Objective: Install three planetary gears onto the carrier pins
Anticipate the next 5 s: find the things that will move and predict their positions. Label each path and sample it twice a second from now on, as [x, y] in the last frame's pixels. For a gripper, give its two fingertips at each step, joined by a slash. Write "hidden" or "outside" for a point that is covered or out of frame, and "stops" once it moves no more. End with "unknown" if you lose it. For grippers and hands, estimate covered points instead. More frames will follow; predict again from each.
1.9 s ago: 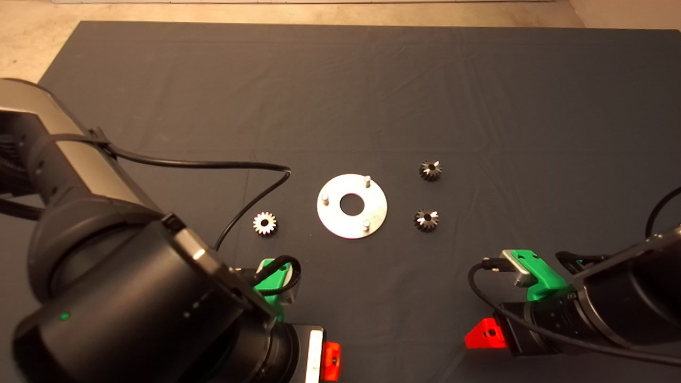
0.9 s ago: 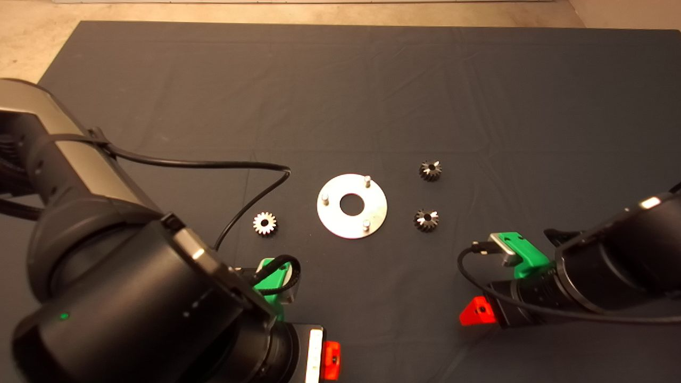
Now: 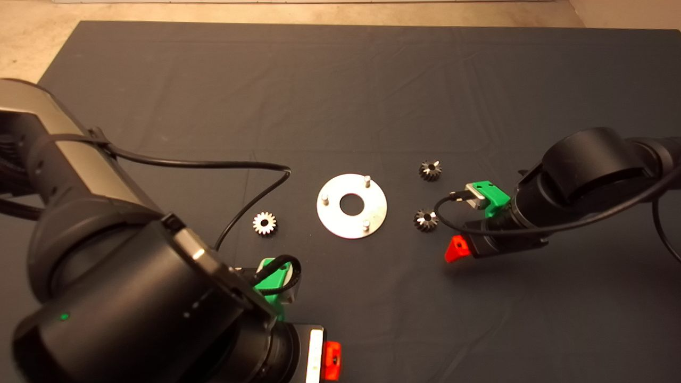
robot's right gripper: [450, 257]/[498, 250] [433, 241]/[480, 234] [427, 232]/[473, 225] [414, 227]/[459, 220] [409, 230]/[453, 224] [409, 227]/[449, 222] [411, 226]/[445, 222] [413, 226]/[441, 222] [416, 225]/[438, 223] stops

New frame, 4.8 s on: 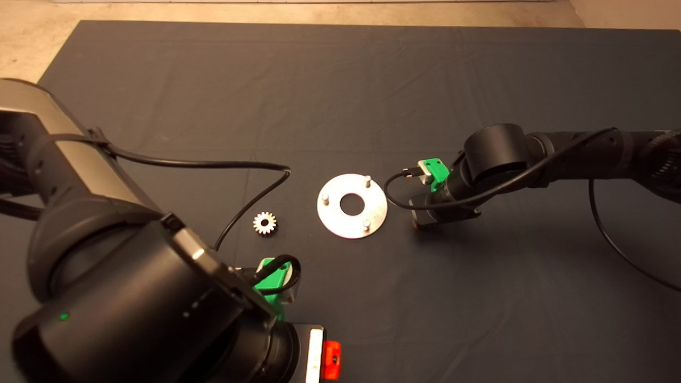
robot's right gripper: [418, 223]/[435, 220] [418, 223]/[434, 220] [418, 199]/[435, 195] [412, 214]/[428, 208] [386, 224]/[402, 217] [368, 233]/[384, 224] [361, 239]/[377, 231] [359, 235]/[375, 227] stops

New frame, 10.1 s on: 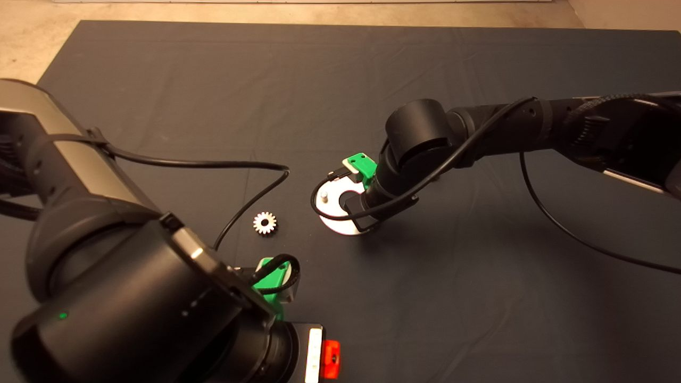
robot's right gripper: [362, 223]/[376, 216] [366, 221]/[380, 215] [366, 221]/[380, 215] [364, 221]/[382, 213] [365, 218]/[389, 207] [382, 190]/[407, 180] [414, 169]/[439, 163] [427, 162]/[452, 157] [436, 164]/[461, 160] [435, 175]/[460, 171] [434, 178]/[459, 174]

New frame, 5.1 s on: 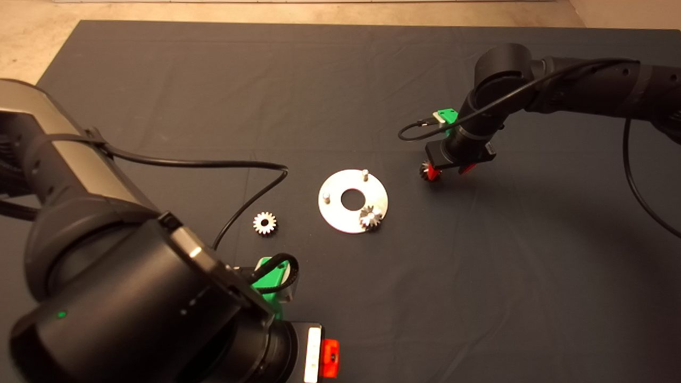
dark metal gear: [430, 170] [430, 170] [430, 170] [430, 170] [430, 170] [430, 170] [430, 170] [430, 170] [427, 173] [412, 180] [390, 182]
robot's right gripper: [433, 178]/[458, 174] [423, 178]/[448, 175] [424, 178]/[447, 175] [418, 175]/[441, 173] [415, 177]/[442, 174] [422, 176]/[445, 175] [423, 175]/[439, 174] [423, 175]/[438, 174] [418, 184]/[432, 182] [411, 182]/[425, 179] [382, 188]/[396, 185]

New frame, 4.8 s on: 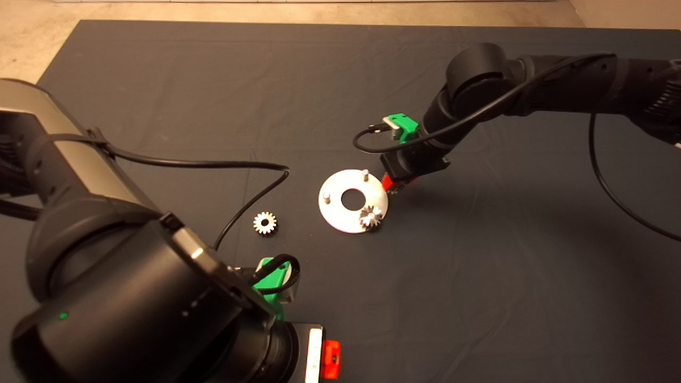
dark metal gear: [394, 185] [385, 177] [375, 175] [369, 172] stops
robot's right gripper: [387, 188]/[401, 185] [378, 179]/[392, 176] [362, 176]/[376, 173] [362, 172]/[376, 169] [356, 175]/[370, 171] [359, 177]/[373, 173] stops

